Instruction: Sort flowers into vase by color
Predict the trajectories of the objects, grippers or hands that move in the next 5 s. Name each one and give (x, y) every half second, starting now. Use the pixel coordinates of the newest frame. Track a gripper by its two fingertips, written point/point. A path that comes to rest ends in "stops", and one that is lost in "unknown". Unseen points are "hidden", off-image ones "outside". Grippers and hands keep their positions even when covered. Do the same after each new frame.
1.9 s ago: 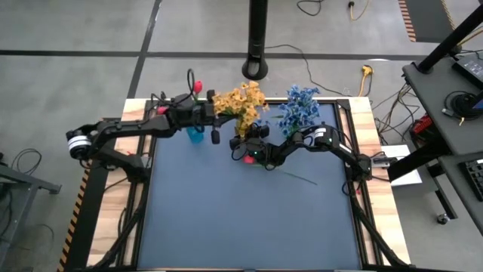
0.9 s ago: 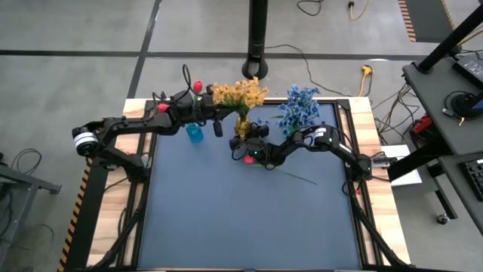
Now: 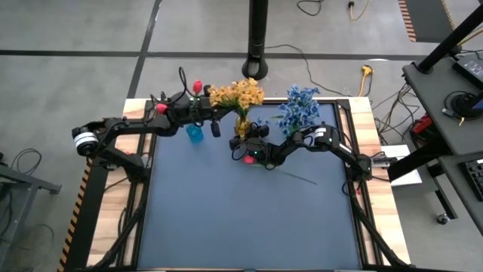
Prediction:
red tulip: (196, 106) (196, 106) (197, 106) (197, 106) (197, 106) (197, 106) (196, 108) (195, 109) (194, 110) (192, 112) (189, 113)
robot's left gripper: (235, 107)/(235, 107) (234, 108)/(234, 108) (231, 107)/(231, 107) (235, 114)/(235, 114) (236, 115)/(236, 115) (233, 113)/(234, 116) (225, 112)/(228, 120) (222, 115)/(225, 123) (220, 117)/(222, 125) (220, 121)/(222, 129) (216, 117)/(218, 126)

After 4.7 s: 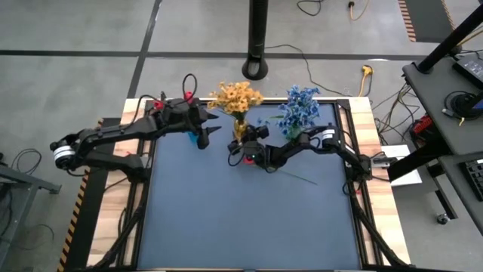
red tulip: (173, 116) hidden (174, 119) hidden hidden hidden hidden hidden (139, 152) (168, 168) (182, 176)
red tulip: (192, 113) (188, 113) (189, 114) hidden hidden hidden hidden hidden (186, 126) stops
robot's left gripper: (218, 119)/(221, 127) (216, 118)/(218, 127) (214, 119)/(217, 132) (210, 121)/(214, 136) (211, 120)/(214, 135) (211, 118)/(214, 133) (210, 114)/(213, 130) (209, 112)/(213, 128) (206, 109)/(210, 125) (206, 121)/(208, 137) (204, 148)/(206, 166)
robot's right gripper: (233, 130)/(246, 123) (232, 132)/(246, 124) (232, 133)/(245, 125) (231, 137)/(244, 129) (234, 137)/(248, 129) (235, 137)/(249, 129) (234, 145)/(247, 136) (237, 163)/(247, 151) (236, 174)/(245, 161) (253, 186)/(258, 172) (265, 184)/(268, 171)

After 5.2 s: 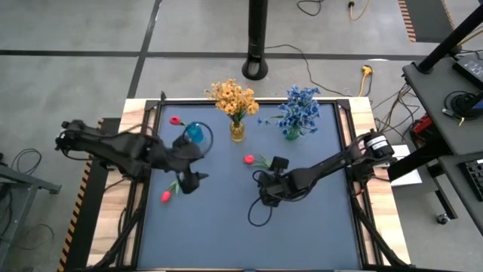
red tulip: (182, 175) (182, 175) (183, 173) (185, 172) (183, 172) (183, 182) (191, 201) (202, 204) (214, 202) (227, 198) (241, 194)
robot's left gripper: (204, 158)/(208, 175) (181, 175)/(189, 188) (180, 177)/(188, 188) (179, 170)/(185, 178) (176, 169)/(181, 176) (179, 179)/(179, 180) (195, 204)/(195, 204) (201, 200)/(201, 200) (209, 204)/(209, 204) (216, 204)/(216, 204) (218, 192)/(218, 201)
robot's right gripper: (264, 184)/(267, 171) (262, 188)/(265, 174) (260, 193)/(262, 180) (259, 198)/(260, 185) (257, 198)/(259, 185) (257, 198)/(259, 185) (241, 204)/(241, 191) (230, 209)/(229, 195) (223, 207)/(222, 195) (228, 201)/(228, 199) (239, 200)/(239, 200)

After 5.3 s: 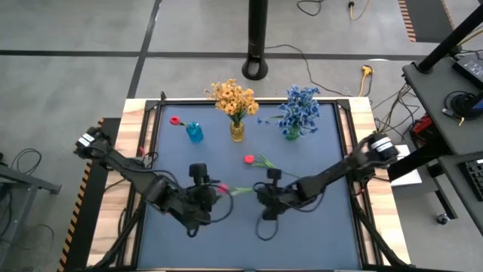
red tulip: (249, 192) (244, 191) (238, 191) (233, 191) (228, 193) (226, 194) (223, 195) (222, 194) (221, 191) (222, 187) (227, 161)
robot's left gripper: (220, 182)/(221, 194) (223, 196)/(222, 209) (230, 188)/(231, 201) (237, 185)/(239, 195) (238, 188)/(239, 190) (230, 191)/(230, 191) (229, 194)/(229, 194) (230, 189)/(230, 190) (231, 189)/(231, 189) (229, 185)/(230, 191) (209, 180)/(211, 194)
robot's right gripper: (256, 192)/(256, 192) (258, 180)/(258, 180) (243, 189)/(243, 189) (237, 192)/(237, 192) (235, 191)/(236, 189) (236, 199)/(239, 186) (226, 200)/(228, 185) (221, 196)/(223, 184) (220, 189)/(220, 185) (222, 186)/(222, 185) (226, 157)/(226, 156)

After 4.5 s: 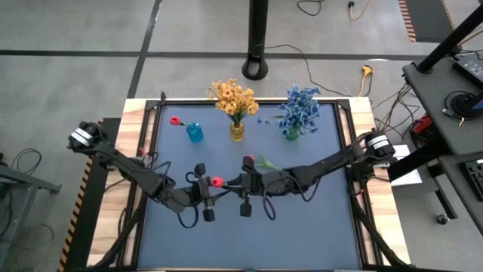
red tulip: (222, 187) (227, 161) (218, 125) (197, 113) (196, 109) (196, 109) (196, 110) (195, 112) (197, 116) (198, 121) (198, 121)
robot's left gripper: (229, 185)/(230, 191) (209, 180)/(211, 194) (186, 158)/(191, 170) (180, 154)/(185, 164) (175, 152)/(180, 161) stops
robot's right gripper: (222, 186)/(222, 185) (226, 157)/(226, 156) (219, 121)/(220, 121) (197, 109)/(198, 108) (196, 101)/(197, 101) (196, 103)/(196, 102) (196, 103)/(196, 103) (195, 105)/(195, 105) (193, 110)/(196, 105) (194, 114)/(202, 103) (196, 121)/(206, 103)

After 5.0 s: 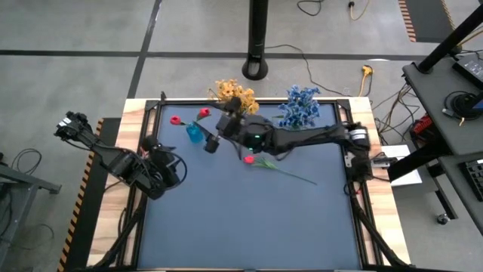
red tulip: (275, 168) (275, 168) (275, 168) (275, 168) (275, 168) (276, 168) (268, 183) (256, 196) (241, 202) (230, 198) (224, 190)
robot's left gripper: (176, 149)/(181, 158) (189, 171)/(192, 181) (192, 178)/(194, 188) (193, 175)/(196, 185) (202, 179)/(204, 190) (215, 186)/(218, 197) (220, 199)/(221, 211) (225, 189)/(229, 201) (238, 194)/(239, 210) (239, 197)/(239, 205) (238, 196)/(238, 198)
robot's right gripper: (196, 121)/(206, 103) (236, 174)/(239, 153) (271, 195)/(275, 178) (268, 178)/(274, 165) (273, 172)/(276, 166) (276, 169)/(276, 169) (267, 184)/(267, 184) (258, 194)/(258, 194) (243, 203)/(243, 203) (235, 201)/(235, 201) (235, 202)/(235, 197)

